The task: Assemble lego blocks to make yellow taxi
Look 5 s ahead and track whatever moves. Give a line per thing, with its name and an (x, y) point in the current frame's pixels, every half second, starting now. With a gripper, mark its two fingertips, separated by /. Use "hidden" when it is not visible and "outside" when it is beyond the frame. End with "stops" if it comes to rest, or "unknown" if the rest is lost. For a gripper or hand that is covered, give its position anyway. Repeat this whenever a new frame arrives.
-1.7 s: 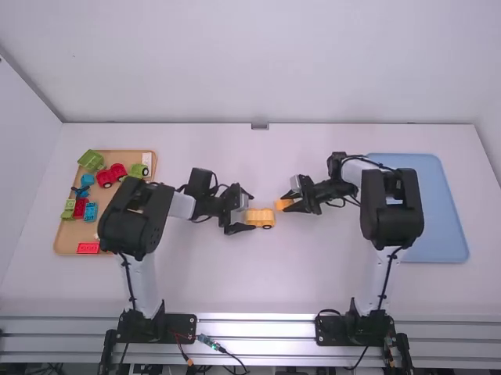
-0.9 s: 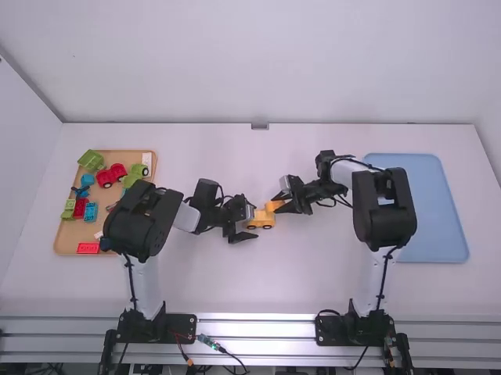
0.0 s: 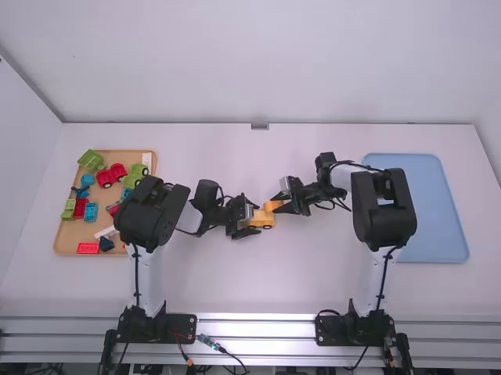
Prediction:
yellow roof block: (273, 206) (270, 209) (268, 212) stops
robot's right gripper: (273, 210)/(271, 202) (269, 212)/(267, 204) (268, 216)/(266, 207) (259, 216)/(258, 208) stops

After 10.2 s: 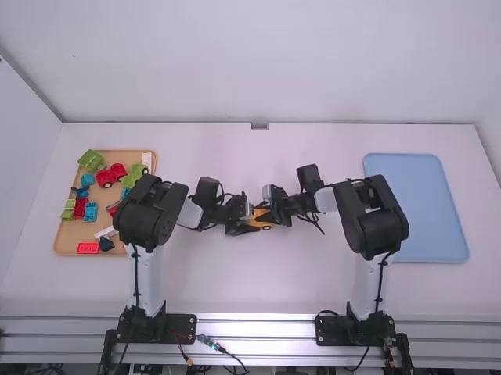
yellow wheeled car base: (260, 219) (261, 220) (259, 219) (260, 217) (260, 217) (260, 216) (259, 216) (258, 216) (253, 218) (249, 219) (252, 215)
yellow roof block: (262, 214) (264, 214) (261, 213) (263, 212) (263, 211) (262, 211) (260, 211) (258, 211) (252, 212) (248, 214) (252, 210)
robot's left gripper: (259, 211)/(260, 228) (260, 212)/(261, 228) (259, 211)/(259, 227) (259, 210)/(260, 225) (259, 210)/(260, 226) (258, 201)/(260, 229) (245, 203)/(247, 231) (232, 189)/(235, 218) (222, 185)/(227, 213) stops
robot's right gripper: (256, 219)/(255, 211) (257, 219)/(257, 211) (254, 219)/(254, 211) (256, 234)/(253, 207) (265, 212)/(266, 182) (280, 192)/(292, 167) (273, 225)/(279, 196) (261, 229)/(260, 201) (251, 232)/(247, 205) (245, 232)/(244, 207) (245, 226)/(245, 211)

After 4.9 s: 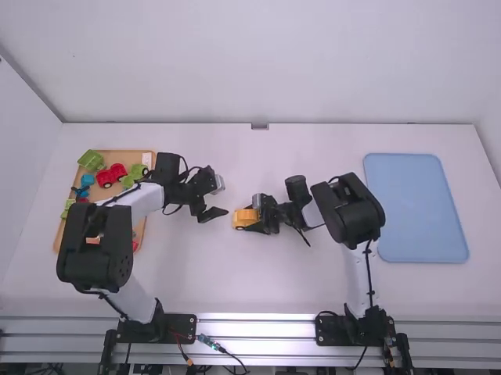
yellow wheeled car base: (247, 220) (270, 195) (362, 178) (397, 194) (391, 197) (387, 197) (387, 197) hidden hidden (387, 197) (387, 197)
yellow roof block: (247, 215) (270, 190) (363, 173) (400, 190) (393, 193) (392, 195) (392, 195) hidden hidden (392, 195) (392, 195)
robot's left gripper: (221, 184)/(228, 212) (221, 183)/(228, 211) (232, 183)/(242, 210) (230, 182)/(242, 209) (229, 183)/(241, 209) (218, 172)/(237, 192) (194, 136)/(223, 145) (161, 130)/(187, 131) (161, 154)/(178, 155) (164, 189)/(169, 189) (168, 218)/(168, 218)
robot's right gripper: (245, 226)/(245, 211) (266, 200)/(270, 185) (353, 174)/(369, 165) (398, 197)/(415, 196) (374, 196)/(402, 193) (381, 183)/(412, 182) (360, 153)/(393, 147) (346, 152)/(373, 148) (347, 180)/(363, 180) (351, 214)/(354, 214) (350, 231)/(350, 231)

